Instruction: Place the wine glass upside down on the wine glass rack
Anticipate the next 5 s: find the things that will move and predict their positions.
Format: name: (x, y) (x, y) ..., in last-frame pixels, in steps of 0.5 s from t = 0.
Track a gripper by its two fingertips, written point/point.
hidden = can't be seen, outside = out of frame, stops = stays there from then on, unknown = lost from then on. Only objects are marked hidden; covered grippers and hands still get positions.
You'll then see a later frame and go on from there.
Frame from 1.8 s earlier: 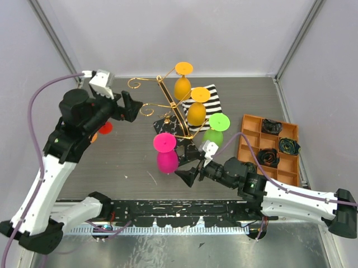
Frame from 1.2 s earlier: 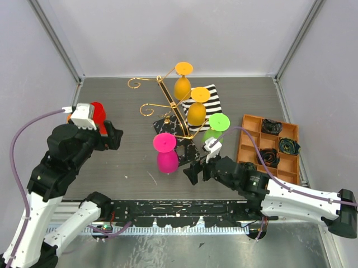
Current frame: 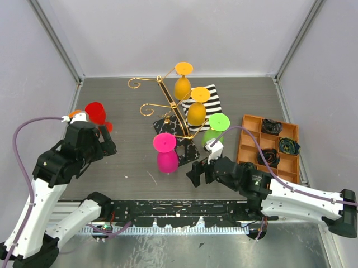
robot's left gripper: (93, 152)/(114, 145) (93, 147)/(115, 142) (90, 148)/(112, 142) (106, 145)/(123, 138) (109, 138)/(124, 132) (104, 129)/(120, 122) (106, 127)/(124, 126) (103, 129)/(121, 129) (101, 132)/(118, 130) (100, 133)/(117, 131) (96, 131)/(113, 129)
robot's right gripper: (187, 174)/(203, 164) (171, 201)/(186, 183) (158, 207)/(172, 188) (163, 205)/(177, 186) (166, 204)/(179, 185) stops

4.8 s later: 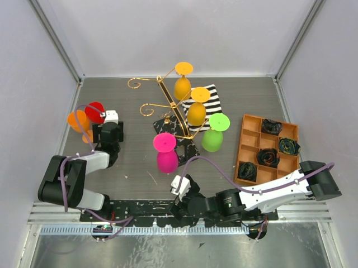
robot's left gripper: (97, 132)/(114, 130) (94, 129)/(110, 127) (93, 128)/(108, 125) (97, 127)/(105, 126) (97, 127)/(108, 126) (95, 129)/(108, 126) (75, 112)/(94, 103) (76, 94)/(94, 86) (81, 101)/(98, 94) (85, 107)/(101, 100) (87, 110)/(102, 104)

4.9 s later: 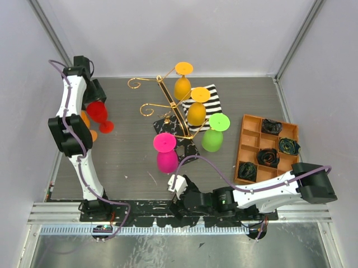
red wine glass: (100, 116) (102, 116) (105, 117) (110, 118) (113, 124) (113, 127) (113, 130) (114, 133) stops
robot's left gripper: (87, 110)/(102, 104) (91, 112)/(104, 105) (96, 112)/(109, 107) (102, 114)/(116, 110) (106, 122)/(120, 119) (104, 120)/(119, 117) (105, 121)/(119, 117) (106, 129)/(120, 125) (106, 133)/(121, 128) (105, 122)/(120, 117) (93, 111)/(111, 105)
robot's right gripper: (168, 208)/(179, 190) (168, 209)/(179, 190) (168, 209)/(179, 190) (168, 209)/(179, 191) (168, 209)/(179, 191) (168, 210)/(179, 191) (168, 210)/(179, 191) (168, 210)/(179, 191) (168, 210)/(179, 191) (165, 208)/(176, 189) (150, 204)/(162, 186)

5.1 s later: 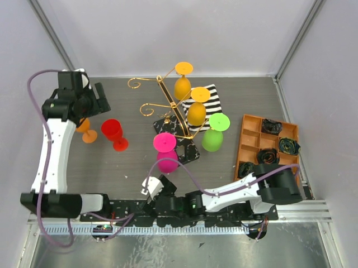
robot's left gripper: (90, 113)/(109, 107) (78, 131)/(99, 124) (73, 140)/(93, 131) (73, 142)/(93, 133) stops
robot's right gripper: (146, 204)/(158, 185) (129, 195)/(142, 178) (122, 178)/(137, 163) (113, 165)/(128, 152) (111, 155)/(125, 144) (110, 152)/(121, 143) (114, 149)/(117, 146) (117, 148)/(117, 148) (117, 151)/(123, 146) (117, 151)/(124, 145) (111, 147)/(121, 140)

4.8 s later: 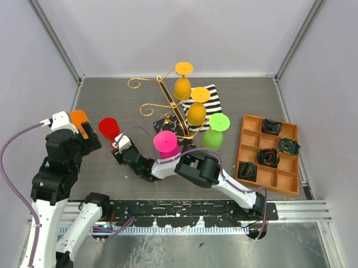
red wine glass: (111, 132) (111, 132) (111, 132) (110, 131) (108, 129) (108, 139) (109, 150) (112, 158) (115, 167) (150, 137) (185, 113)
robot's left gripper: (73, 141)/(95, 133) (73, 141)/(95, 133) (73, 140)/(95, 133) (74, 140)/(96, 133) (74, 140)/(96, 133) (72, 140)/(94, 132) (68, 142)/(90, 133) (59, 146)/(82, 135) (42, 154)/(66, 141) (50, 151)/(70, 143) (105, 123)/(115, 117)
robot's right gripper: (116, 151)/(124, 144) (108, 144)/(119, 136) (109, 143)/(120, 136) (110, 139)/(116, 136) (112, 138)/(113, 137) (114, 146)/(115, 145) (116, 157)/(117, 156) (117, 166)/(119, 165) (116, 175)/(117, 174) (125, 146)/(127, 144) (171, 122)/(173, 121)

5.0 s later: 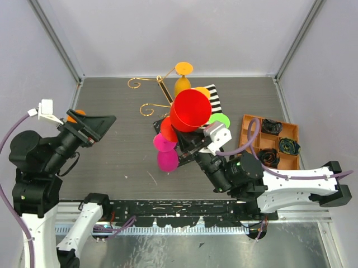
red wine glass: (187, 113) (198, 112) (208, 112) (212, 112) (206, 113) (208, 118) (205, 117) (175, 110) (163, 118) (164, 132) (172, 146)
robot's left gripper: (106, 122)/(115, 116) (114, 102)/(120, 97) (158, 112)/(168, 112) (172, 118)/(180, 118) (183, 119)/(185, 119) (184, 116)/(184, 116) (180, 115)/(180, 115) (139, 99)/(139, 99) (127, 101)/(127, 101) (139, 108)/(139, 108) (155, 119)/(155, 119)
robot's right gripper: (173, 123)/(175, 121) (185, 123)/(187, 122) (192, 121)/(194, 120) (195, 116)/(197, 115) (188, 116)/(191, 115) (188, 117)/(192, 115) (183, 122)/(199, 115) (176, 138)/(198, 124) (185, 145)/(208, 131) (213, 141)/(232, 128) (168, 162)/(184, 144)

